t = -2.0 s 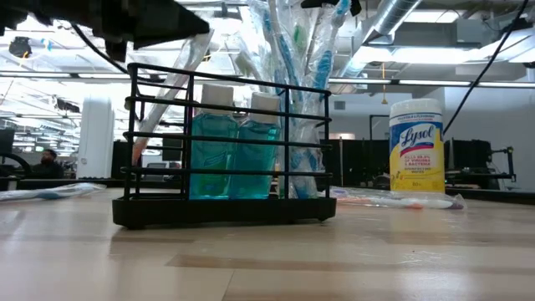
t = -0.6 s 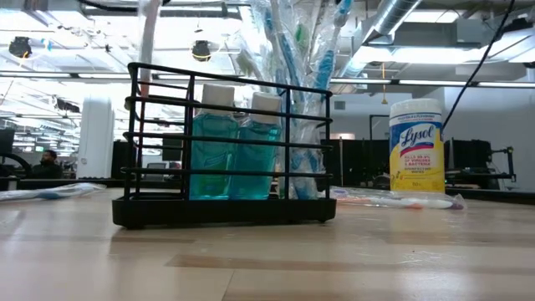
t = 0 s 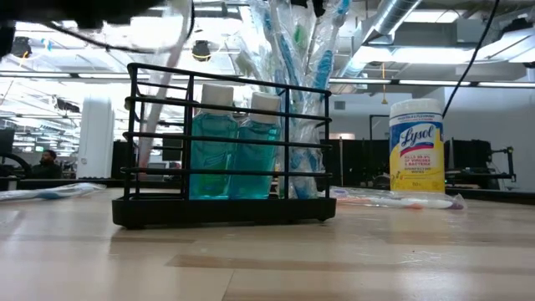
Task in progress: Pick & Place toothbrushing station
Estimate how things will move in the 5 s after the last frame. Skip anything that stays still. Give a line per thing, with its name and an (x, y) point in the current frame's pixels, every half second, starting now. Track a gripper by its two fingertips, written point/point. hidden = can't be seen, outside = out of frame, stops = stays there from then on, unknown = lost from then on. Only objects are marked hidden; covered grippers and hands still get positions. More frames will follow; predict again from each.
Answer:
wrapped white and orange toothbrush: (166, 79) (171, 89) (176, 100) stops
wrapped orange toothbrush: (383, 200) (383, 200) (383, 200) (383, 200) (383, 200) (383, 200) (383, 200) (383, 200) (383, 200) (383, 200) (379, 184)
robot's left gripper: outside (194, 7)/(194, 7) (205, 4)/outside outside (207, 12)/outside (236, 64)/(244, 49) (244, 102)/(249, 89) (252, 140)/(251, 133) (286, 158)/(286, 152) (295, 177)/(295, 171) (290, 195)/(290, 192)
robot's right gripper: outside outside outside outside (282, 7)/(290, 17) (342, 81)/(347, 87) (323, 90)/(332, 101) (310, 78)/(320, 91) (305, 68)/(313, 84) (303, 62)/(310, 78) (301, 57)/(307, 73)

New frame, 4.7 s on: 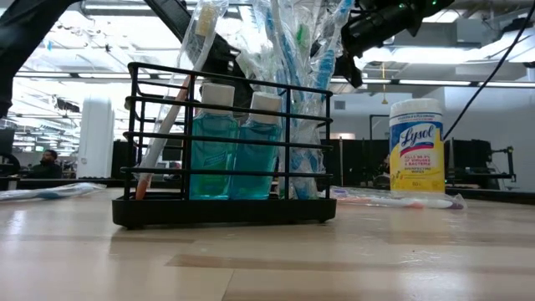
wrapped orange toothbrush: (383, 200) (376, 174) (369, 147) (313, 155) (245, 170) (177, 186) (163, 189) stops
robot's left gripper: (293, 186)/(292, 181) (290, 195)/(291, 192) (297, 163)/(297, 163) (199, 93)/(199, 93) (106, 43)/(106, 43) (158, 37)/(158, 37) (156, 23)/(156, 23) (147, 93)/(147, 93) (155, 166)/(155, 166) (141, 186)/(145, 182) (179, 164)/(198, 151)
robot's right gripper: (302, 59)/(308, 75) (301, 55)/(306, 71) (298, 47)/(301, 62) (293, 27)/(295, 43) (289, 9)/(289, 26) outside/(286, 15) (286, 2)/(288, 20) (287, 5)/(288, 22) (287, 1)/(288, 19) stops

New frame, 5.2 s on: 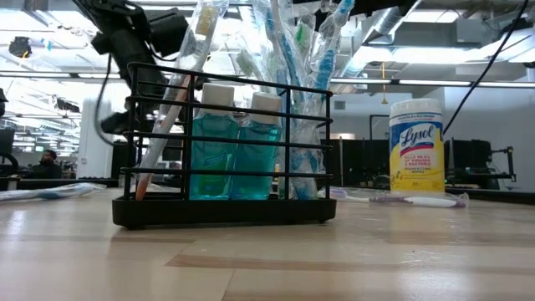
wrapped orange toothbrush: (163, 189) (163, 189) (163, 189) (163, 189) (163, 189) (163, 189) (163, 175) (153, 132) (109, 59) (173, 35) (237, 34)
robot's left gripper: (172, 154)/(193, 142) (158, 166)/(182, 156) (111, 159)/(125, 153) (131, 173)/(125, 170) (142, 185)/(136, 182) (145, 190)/(137, 187) (138, 199)/(137, 198) (141, 126)/(141, 126) (25, 19)/(25, 19) outside (211, 11)/(211, 11)
robot's right gripper: (288, 2)/(288, 21) (294, 28)/(294, 42) (306, 9)/(301, 26) outside/(292, 18) outside/(289, 18) outside/(288, 16) outside/(288, 16) outside/(287, 13) outside/(287, 11) outside/(287, 10) outside/(277, 8)

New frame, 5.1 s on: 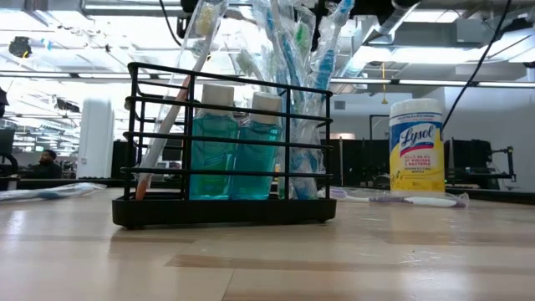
wrapped orange toothbrush: (249, 35) (263, 46) (267, 38) (266, 34) (266, 33) (263, 35) (224, 48) (174, 34) (131, 28) (87, 13) (110, 13)
robot's left gripper: (222, 12)/(222, 12) (230, 35)/(230, 35) (220, 9)/(220, 9) outside outside outside (189, 23)/(189, 23) outside outside outside outside
robot's right gripper: outside/(275, 9) outside (258, 17)/(259, 35) outside/(257, 4) outside outside outside/(257, 1) outside/(259, 8) outside/(262, 9) outside/(263, 3) outside

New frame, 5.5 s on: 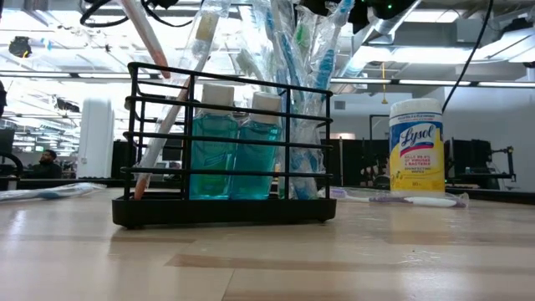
wrapped orange toothbrush: (134, 13) (136, 39) (142, 60) (152, 72) (161, 80) (153, 94) stops
robot's left gripper: outside outside outside outside outside outside outside outside outside (218, 8)/outside (228, 23)/(232, 9)
robot's right gripper: outside outside outside outside outside outside outside outside (275, 9)/(274, 28) (315, 93)/(320, 103) (364, 164)/(370, 174)

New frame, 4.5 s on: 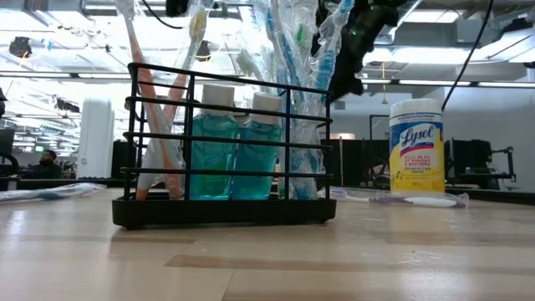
wrapped purple and white toothbrush: (397, 199) (397, 199) (397, 199) (397, 199) (389, 196) (376, 191) hidden hidden hidden hidden hidden
robot's left gripper: (218, 8)/outside (228, 23)/(232, 9) (234, 29)/(239, 15) (235, 28)/(240, 14) (233, 39)/(238, 25) (238, 31)/(243, 16) (220, 4)/outside (208, 3)/outside stops
robot's right gripper: (315, 93)/(320, 103) (364, 164)/(370, 174) (358, 175)/(365, 187) (355, 194)/(364, 205) (336, 195)/(341, 200) (292, 149)/(293, 150) (245, 41)/(245, 41) outside outside outside outside

